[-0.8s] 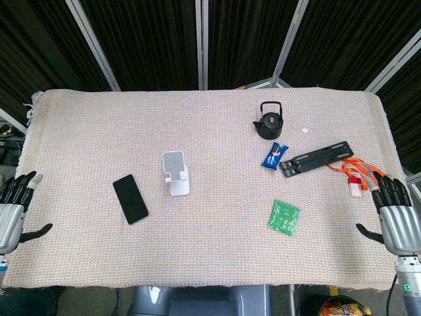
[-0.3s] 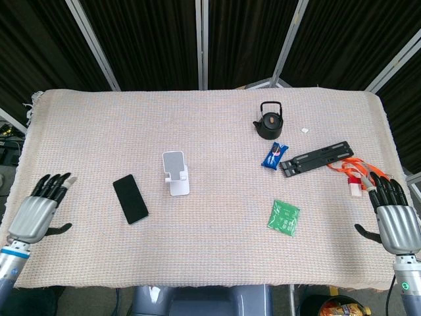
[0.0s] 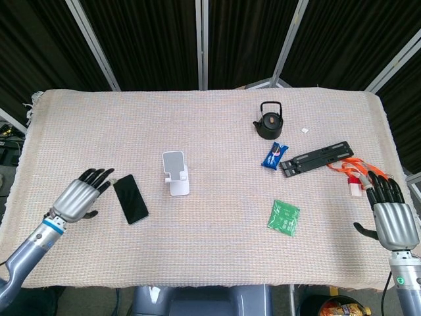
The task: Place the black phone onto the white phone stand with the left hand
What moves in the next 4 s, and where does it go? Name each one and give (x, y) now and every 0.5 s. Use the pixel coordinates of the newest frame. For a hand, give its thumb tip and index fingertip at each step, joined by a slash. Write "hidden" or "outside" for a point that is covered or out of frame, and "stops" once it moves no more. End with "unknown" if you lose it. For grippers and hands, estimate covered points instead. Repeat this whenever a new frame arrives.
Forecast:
black phone: (131, 199) (131, 199) (131, 198) (129, 186) (145, 165) (165, 152) (172, 151) (174, 154) (174, 154)
left robot hand: (98, 212)/(116, 180) (119, 208)/(139, 190) (124, 206)/(146, 194) (121, 196)/(143, 188) (138, 177)/(163, 175) (157, 166)/(183, 166) (163, 165)/(189, 165) (165, 167)/(192, 167) (164, 169)/(199, 162)
right robot hand: (354, 223)/(360, 175) (360, 222)/(367, 173) (363, 221)/(371, 172) (364, 221)/(372, 172) (369, 221)/(382, 172) (377, 220)/(393, 172) stops

